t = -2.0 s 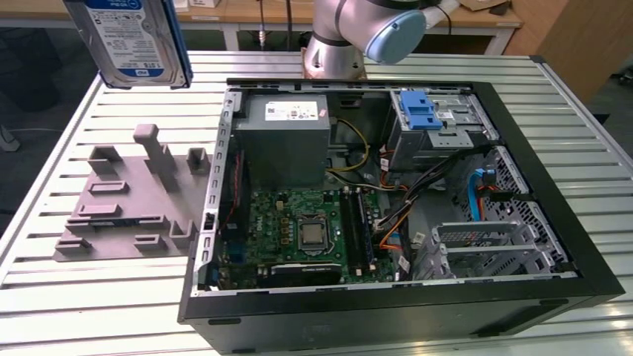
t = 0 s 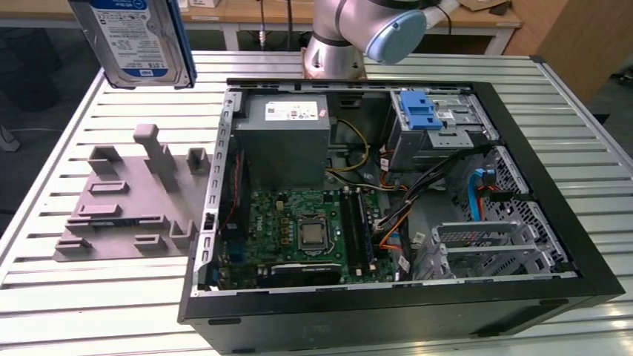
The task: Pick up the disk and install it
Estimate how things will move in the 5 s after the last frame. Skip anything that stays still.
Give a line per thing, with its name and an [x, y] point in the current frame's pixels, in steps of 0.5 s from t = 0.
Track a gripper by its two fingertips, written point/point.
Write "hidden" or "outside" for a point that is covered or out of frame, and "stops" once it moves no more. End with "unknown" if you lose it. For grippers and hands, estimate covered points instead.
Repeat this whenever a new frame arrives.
hard disk in blue caddy: [135, 31] [137, 31] [140, 31] [142, 31] [145, 31] [147, 31] [148, 31] [148, 34] [149, 37] [150, 39] [155, 39]

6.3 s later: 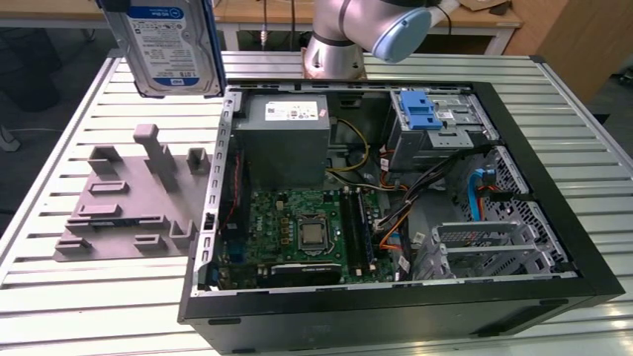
hard disk in blue caddy: [167, 39] [171, 39] [173, 39] [175, 39] [177, 39] [180, 39] [183, 39] [187, 39] [191, 39] [194, 39] [198, 39]
black robot gripper: [117, 11]/[123, 6] [122, 11]/[128, 6] [125, 11]/[131, 6] [126, 11]/[132, 6] [129, 11]/[135, 6] [133, 11]/[138, 6] [137, 11]/[142, 6] [142, 11]/[147, 6] [146, 11]/[151, 6] [150, 11]/[155, 6] [154, 12]/[159, 7]

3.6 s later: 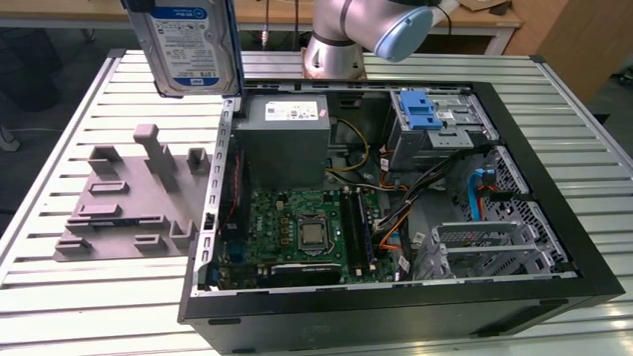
hard disk in blue caddy: [188, 39] [191, 39] [195, 39] [198, 39] [202, 39] [205, 39] [209, 39] [211, 40] stops
black robot gripper: [142, 11]/[147, 6] [147, 11]/[151, 6] [151, 11]/[156, 7] [155, 12]/[160, 7] [159, 12]/[164, 7] [162, 12]/[167, 7] [167, 12]/[172, 7] [169, 14]/[174, 8] [168, 18]/[173, 12] stops

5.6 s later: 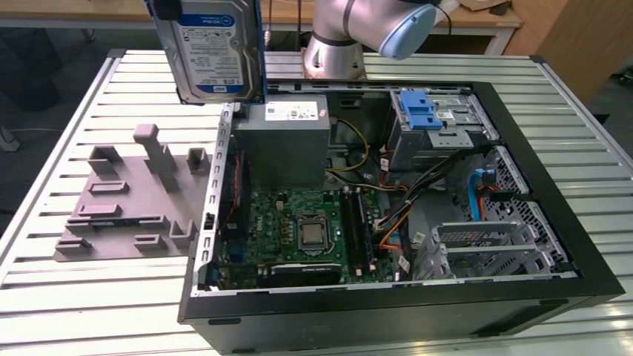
hard disk in blue caddy: [212, 44] [215, 44] [220, 44] [229, 44] [230, 48] [232, 51] [234, 52] [246, 52] [255, 52] [260, 52] [261, 52]
black robot gripper: [170, 19]/[175, 13] [174, 19]/[179, 13] [181, 19]/[185, 13] [192, 20]/[196, 14] [191, 24]/[195, 18] [193, 27]/[197, 21] [196, 30]/[200, 24] [209, 30]/[212, 24] [219, 30]/[222, 24] [224, 31]/[227, 25] [226, 31]/[228, 25]

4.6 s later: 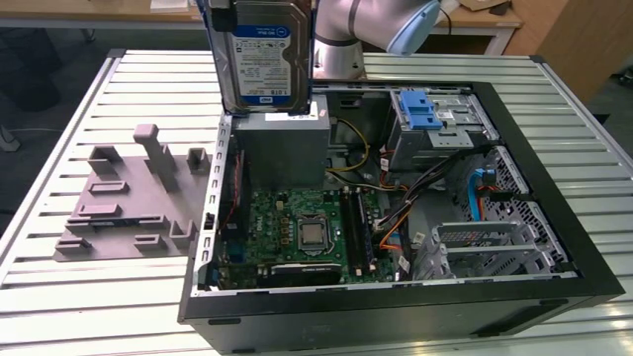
hard disk in blue caddy: [261, 52] [261, 52] [261, 52] [262, 53] [263, 56] [266, 58] [276, 58] [286, 58] [296, 58] stops
black robot gripper: [226, 31]/[228, 25] [226, 31]/[228, 25] [226, 31]/[228, 25] [226, 32]/[229, 26] [227, 35]/[230, 28] [229, 38]/[232, 31] [239, 38]/[242, 31] [250, 38]/[252, 31] [261, 38]/[263, 31] [264, 38]/[266, 31] [267, 38]/[269, 31]

